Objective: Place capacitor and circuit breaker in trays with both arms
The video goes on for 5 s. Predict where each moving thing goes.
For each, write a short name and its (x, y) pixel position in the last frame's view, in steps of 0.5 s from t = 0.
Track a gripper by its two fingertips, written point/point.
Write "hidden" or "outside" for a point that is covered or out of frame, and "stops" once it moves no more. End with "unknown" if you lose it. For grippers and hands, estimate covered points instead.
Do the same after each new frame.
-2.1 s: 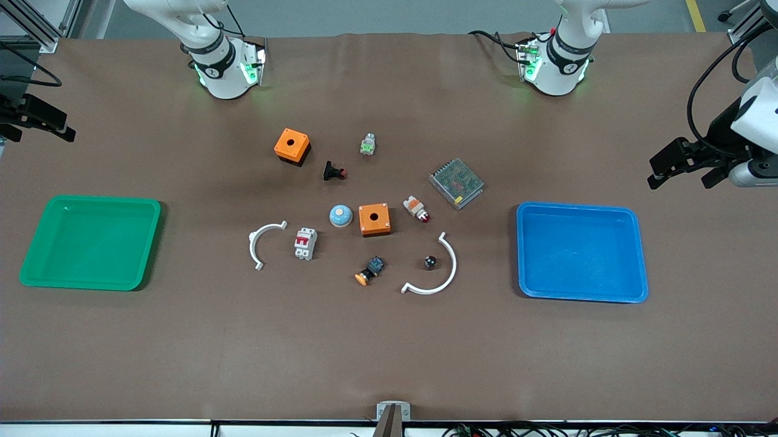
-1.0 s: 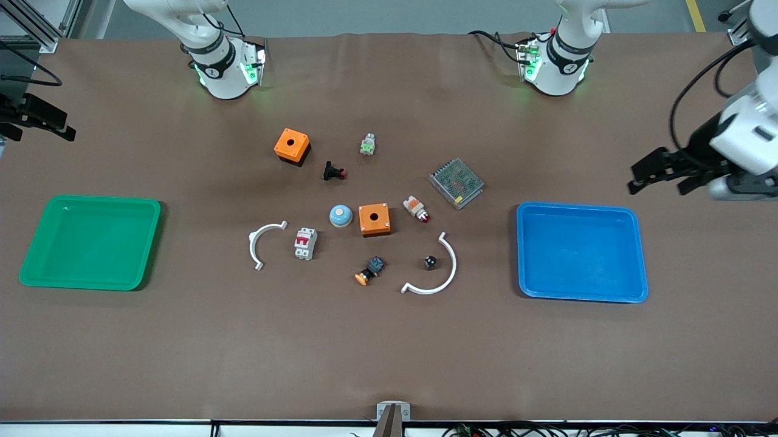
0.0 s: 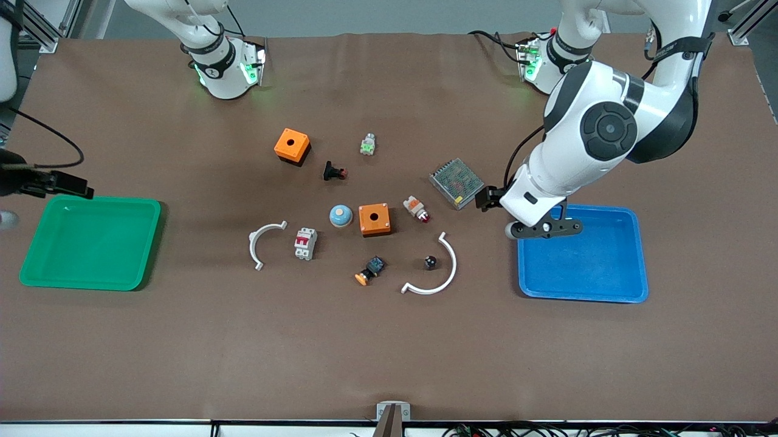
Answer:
white and red circuit breaker: (305, 243) (305, 243) (305, 243) (305, 243) (305, 243) (305, 243) (305, 243) (288, 248) (259, 256) (179, 258) (105, 247)
small black capacitor: (429, 262) (429, 262) (429, 262) hidden hidden hidden hidden hidden hidden hidden (536, 252)
robot's left gripper: (484, 208)/(524, 206) (478, 239)/(516, 236) (426, 252)/(461, 246) (412, 261)/(444, 254) (414, 260)/(440, 255) (417, 261)/(442, 256) (420, 260)/(438, 257) (424, 260)/(435, 258) (429, 261)/(441, 259) (479, 249)/(492, 246) (538, 252)/(551, 249)
robot's right gripper: (46, 193)/(90, 194) (128, 208)/(167, 211) (208, 221)/(245, 225) (253, 234)/(287, 238) (278, 238)/(309, 243) (287, 243)/(317, 249) (294, 242)/(320, 246) (299, 243)/(312, 245) (264, 251)/(277, 255) (172, 255)/(186, 258) (95, 245)/(110, 246)

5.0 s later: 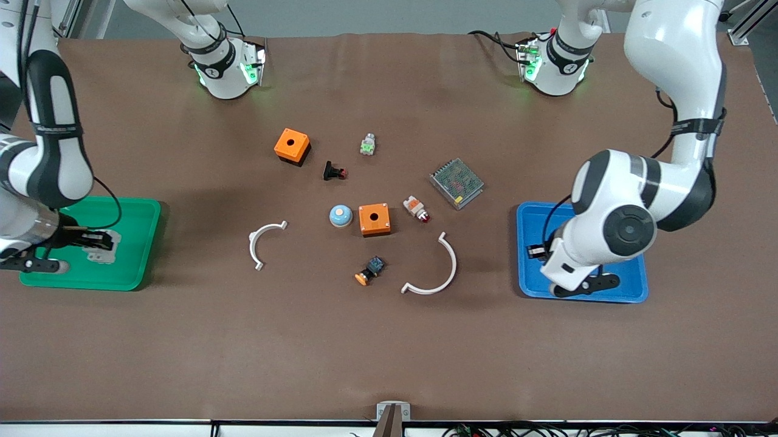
white and red circuit breaker: (103, 246) (82, 243) (95, 244) stops
small black capacitor: (536, 252) (568, 255) (576, 252) stops
robot's left gripper: (539, 252)/(553, 249) (567, 255)/(580, 254) (577, 254)/(589, 253) (576, 251)/(587, 249) (572, 247)/(584, 246) (571, 246)/(584, 245) (567, 248)/(597, 246) (599, 219)/(638, 218) (653, 171)/(699, 171) (661, 169)/(712, 172) (665, 172)/(717, 175)
robot's right gripper: (94, 245)/(108, 246) (75, 241)/(89, 242) (87, 242)/(101, 243) (84, 241)/(97, 242) (84, 242)/(98, 243) (69, 245)/(100, 247) (58, 253)/(91, 253) (80, 252)/(116, 254) (61, 214)/(102, 215) (50, 195)/(94, 195) (29, 194)/(77, 194)

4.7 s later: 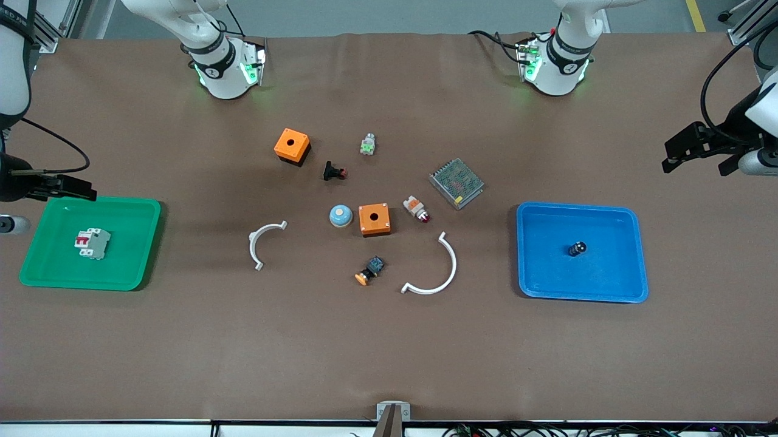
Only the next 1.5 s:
robot's right gripper: (48, 196)/(93, 196) (25, 185)/(73, 186) (9, 160)/(58, 160) (13, 154)/(62, 154)

